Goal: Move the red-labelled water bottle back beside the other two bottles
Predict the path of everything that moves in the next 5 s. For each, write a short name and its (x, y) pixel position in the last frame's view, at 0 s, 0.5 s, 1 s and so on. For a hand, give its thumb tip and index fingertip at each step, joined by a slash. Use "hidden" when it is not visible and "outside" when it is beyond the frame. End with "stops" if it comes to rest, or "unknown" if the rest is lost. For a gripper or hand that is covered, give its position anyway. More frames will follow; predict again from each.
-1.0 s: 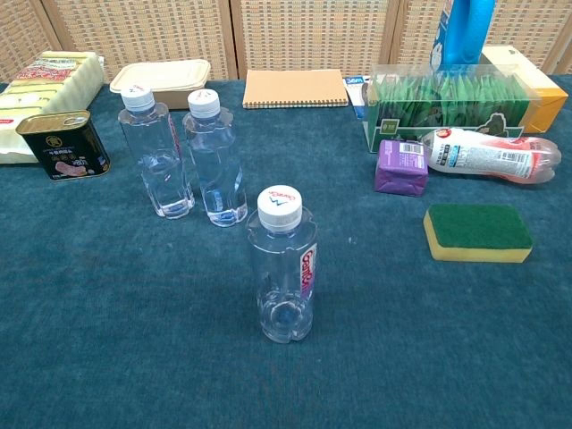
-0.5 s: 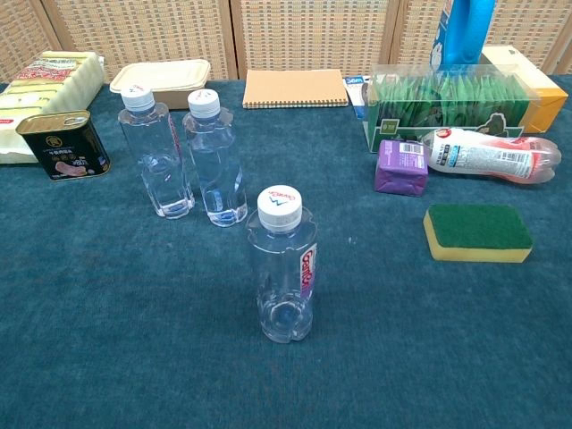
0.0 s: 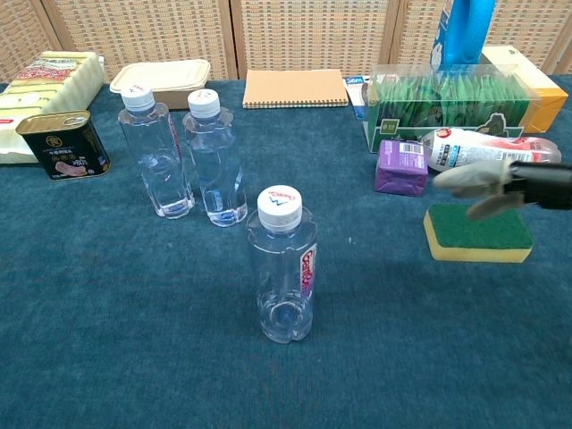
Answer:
clear water bottle with red label: (283, 267) (283, 267) (283, 267) (284, 268) (310, 231) (321, 165) (319, 150) (300, 161) (291, 162) (284, 161) (275, 166)
five-fingered robot hand: (570, 327)/(434, 181) (429, 324)/(333, 184) (342, 321)/(268, 183) (303, 313)/(260, 217) (309, 254)/(289, 179) (316, 182)/(300, 120) (311, 159)/(297, 111) (290, 169)/(278, 121) (282, 169)/(271, 122) (273, 167)/(264, 121) (266, 172)/(259, 122)

